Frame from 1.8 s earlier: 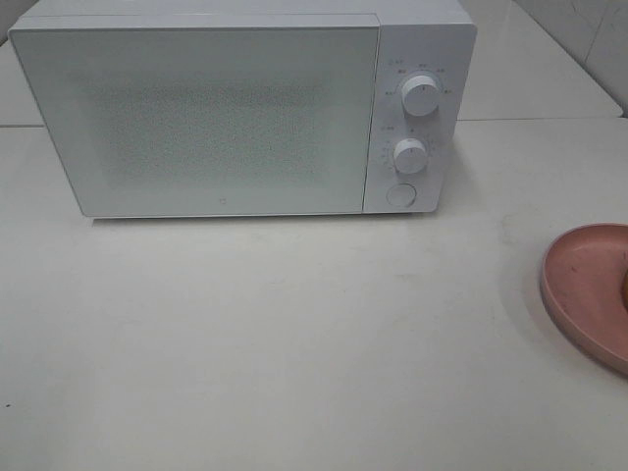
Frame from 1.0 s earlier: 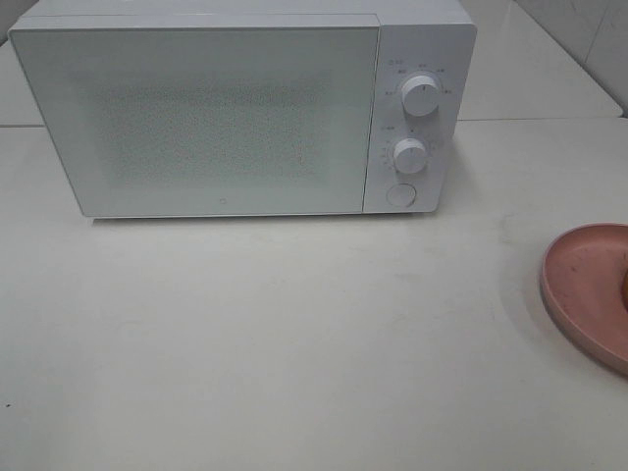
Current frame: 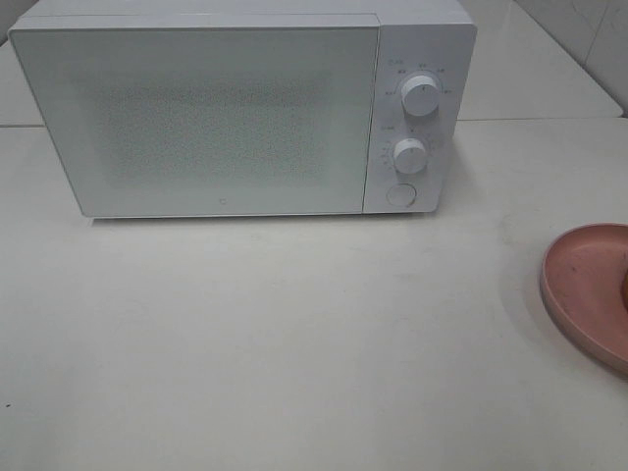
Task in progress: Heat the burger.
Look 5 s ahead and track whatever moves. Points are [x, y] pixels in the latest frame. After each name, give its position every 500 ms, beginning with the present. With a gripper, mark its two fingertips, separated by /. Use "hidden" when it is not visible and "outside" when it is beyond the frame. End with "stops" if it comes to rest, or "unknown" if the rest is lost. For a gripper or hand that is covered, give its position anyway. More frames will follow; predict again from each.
black robot gripper: outside outside outside outside [543, 122]/[549, 112] [491, 157]/[498, 146] [459, 206]/[466, 196] [439, 212]/[447, 204] [456, 199]/[462, 192] [468, 216]/[469, 208] [465, 237]/[465, 230]

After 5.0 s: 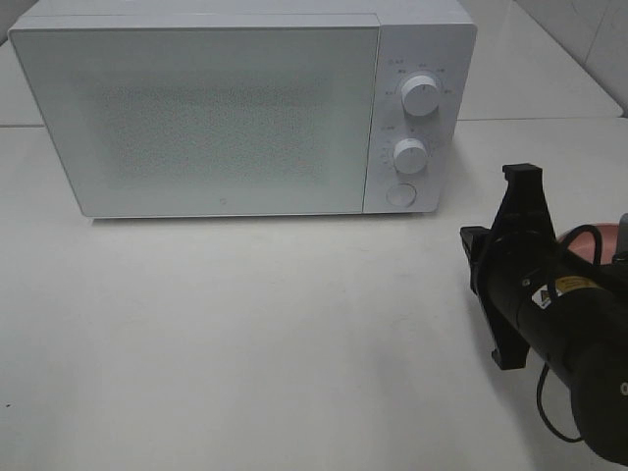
white microwave door: [208, 120] [208, 120] [208, 120] [208, 120] [208, 120] [208, 120] [208, 120] [208, 120] [206, 130] [154, 183] [114, 221]
black robot gripper: [465, 237]/[465, 230] [428, 247]/[428, 239] [417, 230]/[417, 222] [407, 213]/[407, 205] [398, 205]/[398, 197] [393, 202]/[393, 195] [398, 198]/[398, 192] [400, 197]/[400, 190] [398, 196]/[398, 189] [400, 196]/[400, 189] [405, 198]/[405, 191]

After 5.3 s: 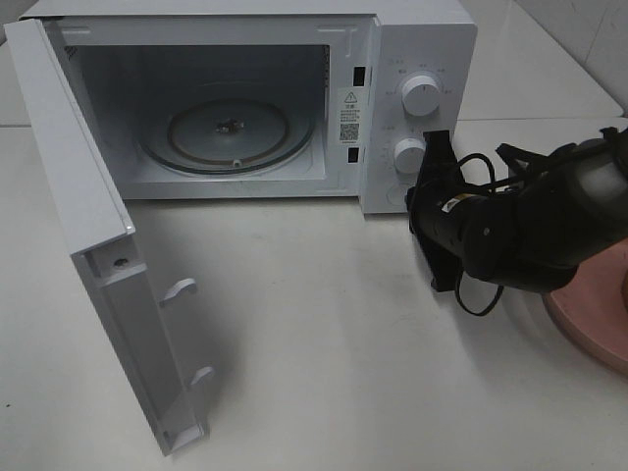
black robot gripper: [411, 201]/[411, 194] [402, 225]/[400, 218] [419, 269]/[418, 262] [470, 301]/[478, 292] [521, 298]/[545, 284] [543, 282]/[591, 263] [531, 302]/[585, 280] [519, 323]/[579, 297] [535, 320]/[573, 302] [551, 318]/[567, 307] [563, 329]/[576, 316]

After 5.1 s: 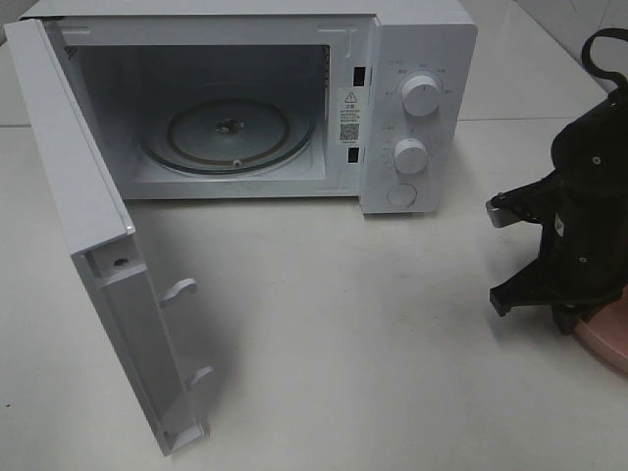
pink plate: [626, 302] [626, 292] [626, 263] [626, 268] [621, 277] [577, 268] [512, 245] [443, 221] [380, 216] [329, 216] [317, 214]
burger: hidden hidden hidden hidden [626, 241] hidden hidden [464, 182] [395, 176] [340, 170] [323, 167]
black robot gripper: [565, 331]/[578, 318] [577, 328]/[589, 315] [591, 304]/[603, 292] [577, 316]/[587, 303] [557, 338]/[565, 321] [521, 338]/[527, 320] [478, 320]/[482, 302] [435, 294]/[439, 276] [395, 283]/[398, 266] [364, 279]/[367, 262] [358, 269]/[361, 251]

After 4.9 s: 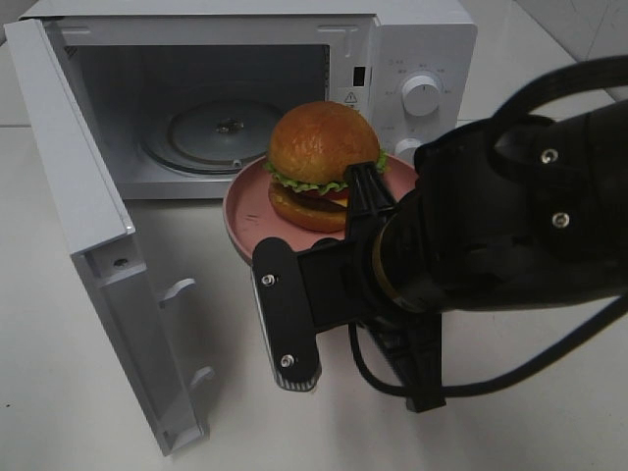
pink plate: [319, 213] [312, 216] [304, 219] [297, 222] [278, 207] [258, 192] [243, 183] [231, 169] [225, 150] [221, 137] [220, 133]
burger: [325, 167] [316, 170] [306, 173] [297, 176] [280, 159] [262, 143] [246, 138] [233, 128] [225, 110] [220, 100] [218, 96]
black robot gripper: [358, 270]/[361, 252] [357, 266]/[360, 249] [355, 261]/[359, 245] [353, 257]/[358, 241] [334, 241]/[339, 226] [314, 226]/[319, 210] [291, 211]/[296, 196] [272, 194]/[277, 180] [259, 174]/[264, 160] [243, 161]/[247, 148] [239, 161]/[242, 143]

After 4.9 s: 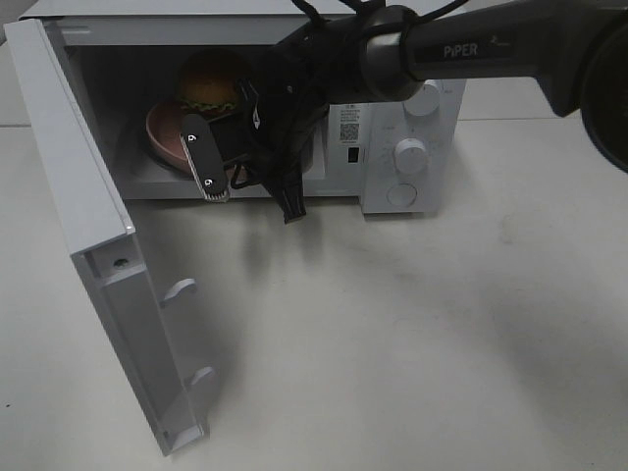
black robot gripper: [235, 157]/[239, 145] [251, 178]/[252, 135] [266, 199]/[264, 126] [284, 219]/[282, 119] [312, 234]/[321, 124] [340, 249]/[361, 129] [381, 263]/[414, 144] [455, 287]/[501, 177] [548, 331]/[607, 213] outside outside

